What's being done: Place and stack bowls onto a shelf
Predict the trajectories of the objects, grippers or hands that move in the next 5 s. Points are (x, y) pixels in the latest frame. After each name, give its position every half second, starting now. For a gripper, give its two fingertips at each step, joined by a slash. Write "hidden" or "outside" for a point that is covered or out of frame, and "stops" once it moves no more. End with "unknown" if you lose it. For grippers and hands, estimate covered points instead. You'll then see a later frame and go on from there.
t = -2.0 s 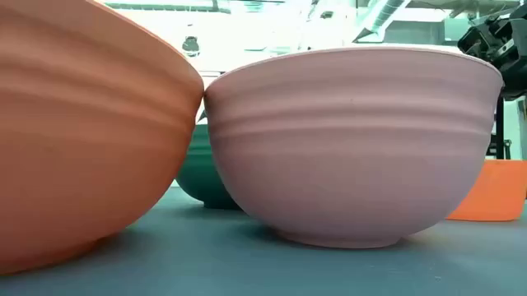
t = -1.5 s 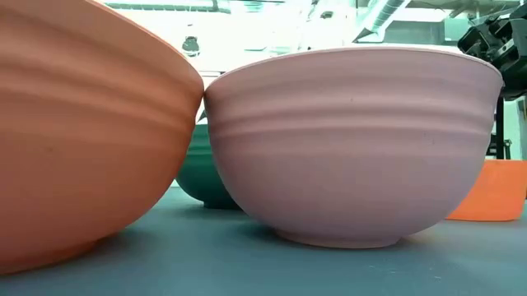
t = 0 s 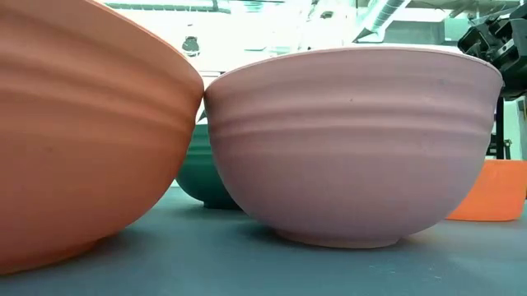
black robot gripper: (445, 103)/(453, 103) (445, 103)/(453, 103) (441, 99)/(453, 101) (431, 79)/(450, 89) (438, 16)/(460, 61) (441, 0)/(460, 23) (438, 18)/(451, 32) (417, 48)/(462, 50) (392, 80)/(478, 67) (389, 113)/(465, 111) (404, 140)/(446, 140)

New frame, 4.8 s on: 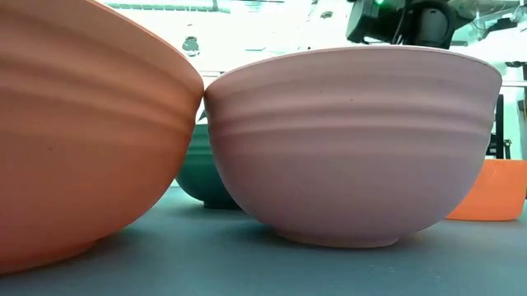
black robot gripper: (399, 136)/(453, 136) (411, 147)/(435, 147) (420, 86)/(429, 86) (419, 45)/(425, 44) (414, 66)/(420, 66) (409, 99)/(415, 99) (408, 108)/(416, 108) (408, 112)/(419, 112) (406, 95)/(422, 95) (427, 48)/(468, 61) (457, 12)/(524, 43)

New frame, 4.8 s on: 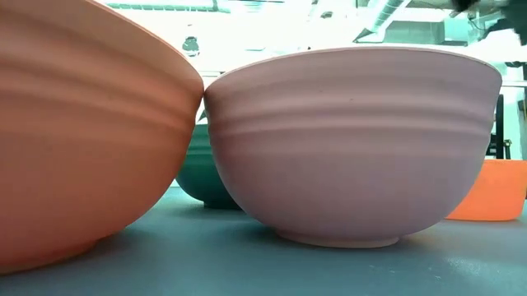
lime green bowl: hidden hidden hidden hidden hidden (408, 9) (412, 45) hidden hidden hidden hidden
black robot gripper: (457, 12)/(524, 43) outside outside outside outside outside (403, 52)/(410, 51) (406, 66)/(413, 65) (409, 89)/(417, 89) (411, 91)/(421, 90) (409, 60)/(424, 58)

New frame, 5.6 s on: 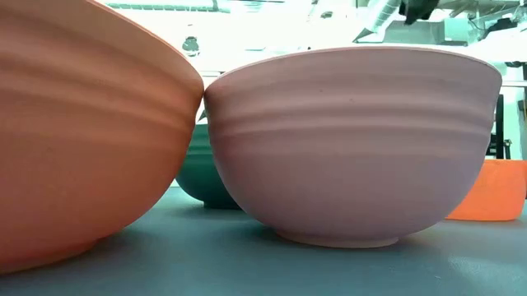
orange bowl: (483, 190) (483, 190) (479, 190) (460, 156) (428, 73) (404, 16) (416, 56) (422, 70) hidden hidden hidden
black robot gripper: (408, 24)/(427, 19) (416, 41)/(472, 45) (459, 120)/(515, 117) (506, 178)/(515, 180) outside outside (411, 34)/(416, 36) (415, 54)/(421, 53) (420, 72)/(427, 72) (417, 89)/(424, 89) (410, 100)/(423, 100)

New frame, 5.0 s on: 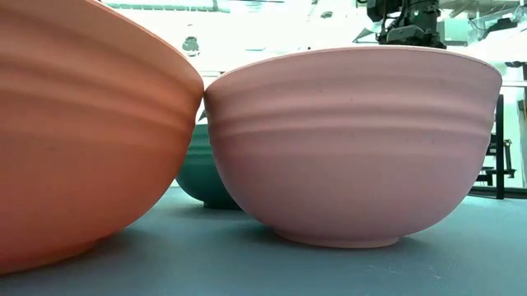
white bowl: hidden hidden hidden hidden hidden hidden hidden hidden hidden (340, 22) (408, 51)
black robot gripper: (410, 100)/(423, 100) (373, 94)/(393, 94) (336, 89)/(362, 89) (304, 104)/(335, 104) (289, 123)/(323, 123) (292, 139)/(319, 139) (301, 157)/(315, 157) (305, 139)/(313, 139) (303, 103)/(311, 103) outside (391, 47)/(396, 47)

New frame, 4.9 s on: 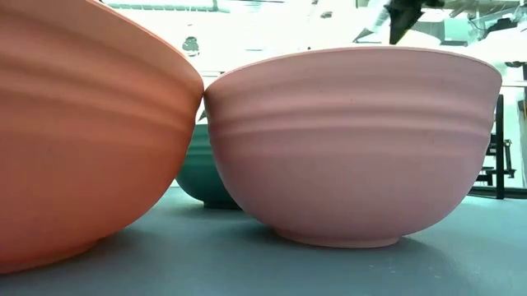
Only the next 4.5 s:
black robot gripper: (390, 44)/(395, 43) (393, 73)/(401, 73) (403, 78)/(411, 78) (419, 69)/(425, 69) (411, 89)/(417, 89) (406, 96)/(415, 96) (404, 97)/(418, 97) (365, 101)/(385, 102) (321, 106)/(348, 108) (278, 110)/(310, 114)

